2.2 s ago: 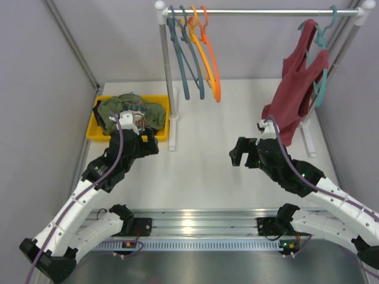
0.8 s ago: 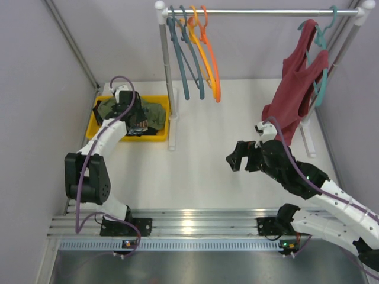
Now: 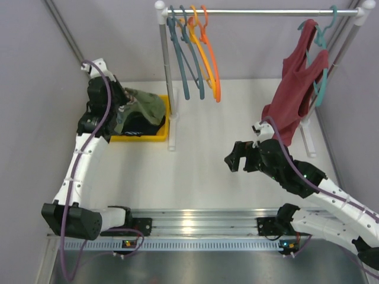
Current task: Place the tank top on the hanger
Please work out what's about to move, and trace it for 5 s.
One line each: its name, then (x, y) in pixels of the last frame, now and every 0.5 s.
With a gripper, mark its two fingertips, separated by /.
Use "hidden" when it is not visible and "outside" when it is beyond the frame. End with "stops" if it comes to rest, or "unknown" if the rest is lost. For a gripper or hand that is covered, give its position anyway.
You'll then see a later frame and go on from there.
green tank top: (135, 108) (131, 98) (145, 128) (162, 157) (181, 154) (201, 151) (202, 157) (205, 164) (206, 163) (206, 162) (208, 160)
robot's left gripper: (122, 90)/(122, 90) (102, 47)/(102, 47) (124, 85)/(124, 85) (175, 128)/(175, 128) (197, 115)/(197, 115) (194, 117)/(194, 117) (205, 124)/(205, 124) (194, 140)/(208, 141) (186, 165)/(198, 167) (193, 186)/(206, 191) (201, 198)/(204, 200)
robot's right gripper: (226, 158)/(246, 155) (224, 158)/(244, 155) (221, 161)/(240, 156) (204, 183)/(217, 174) (184, 188)/(198, 177) (197, 175)/(198, 175) (218, 172)/(218, 172) (236, 161)/(236, 161) (239, 156)/(239, 156) (235, 155)/(235, 155) (235, 155)/(236, 155)

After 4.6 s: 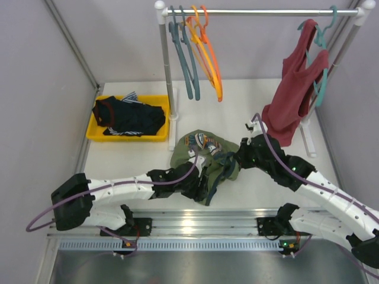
green tank top: (206, 162) (208, 160) (211, 153) (225, 131) (227, 167) (224, 175) stops
red-orange hanger: (208, 51) (207, 52) (206, 52) (204, 52) (202, 52) stops
robot's left gripper: (195, 190)/(207, 196) (202, 200)/(202, 200) (209, 149)/(209, 149) (186, 78)/(186, 78) (194, 147)/(194, 147) (186, 153)/(186, 153) (182, 157)/(185, 156) (176, 156)/(182, 155) (175, 156)/(180, 155) stops
robot's right gripper: (235, 155)/(235, 155) (236, 155)/(236, 155) (245, 125)/(246, 125) (282, 72)/(282, 72) (251, 138)/(252, 138) (231, 156)/(233, 156) (229, 153)/(237, 152) (227, 109)/(238, 109) (203, 63)/(223, 64) (192, 55)/(216, 58) (190, 61)/(209, 62)

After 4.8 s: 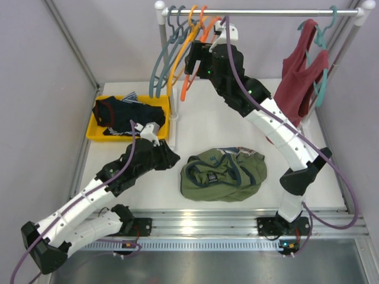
red-orange hanger: (199, 50) (204, 51) (209, 52) (209, 52) (209, 52) (209, 51) (213, 48) (220, 48) (232, 65) (247, 119) (246, 157)
robot's left gripper: (173, 157)/(179, 157) (174, 158)/(179, 158) (175, 160)/(180, 159) (175, 160)/(180, 160) (175, 160)/(180, 160) (175, 160)/(180, 160) (175, 161)/(181, 160) (175, 161)/(181, 160) (178, 162)/(183, 161) (184, 171)/(191, 170) (184, 173)/(191, 173)
robot's right gripper: (186, 59)/(208, 60) (197, 64)/(209, 64) (208, 65)/(217, 65) (209, 69)/(215, 68) (209, 66)/(215, 65) (209, 67)/(211, 67) (213, 63)/(215, 63) (219, 59)/(221, 59) (232, 73)/(234, 73) (253, 136)/(255, 136) (256, 172)/(257, 172)

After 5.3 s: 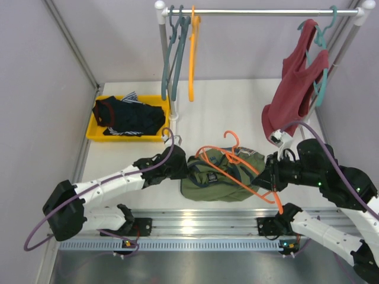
red-orange hanger: (242, 168) (240, 173) (235, 180) (222, 179) (212, 178) (206, 177) stops
robot's left gripper: (184, 172)/(189, 172) (187, 171)/(187, 171) (187, 170)/(187, 170) (188, 173)/(188, 173) (187, 170)/(187, 170) (185, 170)/(185, 170) (181, 168)/(187, 169) (191, 162)/(200, 165) (196, 161)/(203, 164) (199, 162)/(199, 163) (196, 164)/(196, 164)
robot's right gripper: (252, 181)/(253, 180) (251, 186)/(252, 185) (245, 192)/(246, 191) (231, 189)/(232, 188) (223, 188)/(224, 187) (218, 187)/(218, 186) (216, 185)/(216, 185) (215, 185)/(216, 184) (215, 185)/(216, 184) (216, 185)/(219, 183) (225, 166)/(234, 163)

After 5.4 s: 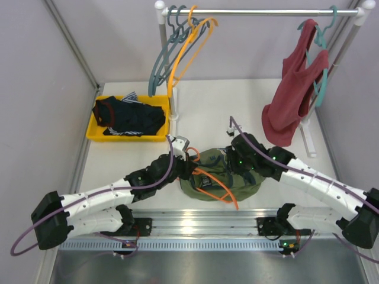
red-orange hanger: (203, 177) (203, 176) (202, 175) (200, 170) (198, 166) (198, 164) (199, 163) (201, 163) (208, 164) (209, 163) (212, 159)
robot's left gripper: (196, 164)/(196, 164) (195, 163)/(195, 163) (193, 161)/(194, 161) (189, 156)/(189, 156) (188, 155)/(188, 155) (187, 153)/(187, 153) (188, 151)/(188, 151) (193, 150)/(193, 150) (202, 149)/(202, 149) (201, 148)/(201, 148) (205, 144)/(205, 144)
robot's right gripper: (228, 167)/(232, 166) (227, 174)/(233, 171) (231, 175)/(232, 175) (239, 174)/(239, 174) (242, 181)/(242, 181) (241, 182)/(242, 182) (231, 170)/(231, 170) (215, 159)/(215, 159) (217, 148)/(220, 147) (229, 159)/(238, 153) (220, 166)/(228, 158)

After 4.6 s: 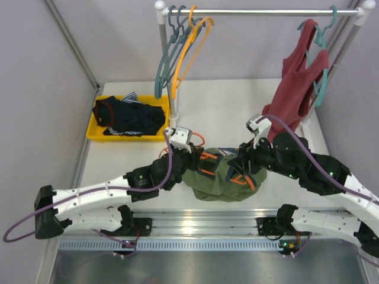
green tank top: (224, 176) (225, 175) (224, 172) (225, 160) (232, 144) (240, 128) (248, 120) (263, 101) (265, 97) (265, 98) (268, 101)
red-orange hanger: (209, 162) (213, 158) (223, 148) (242, 131) (254, 104) (267, 77) (282, 64) (297, 45) (297, 41) (293, 45) (296, 51)
robot's left gripper: (202, 147)/(202, 147) (206, 143)/(206, 143) (216, 127)/(227, 132) (220, 106)/(234, 113) (193, 92)/(208, 98) (186, 101)/(200, 107) (198, 128)/(211, 134) (201, 144)/(213, 150) stops
robot's right gripper: (228, 161)/(236, 154) (222, 164)/(227, 159) (232, 159)/(234, 158) (251, 143)/(252, 143) (259, 92)/(261, 92) (271, 83)/(274, 82) (285, 78)/(287, 78) (301, 54)/(303, 54) (297, 50)/(299, 51) (293, 55)/(295, 56) (294, 55)/(304, 57)

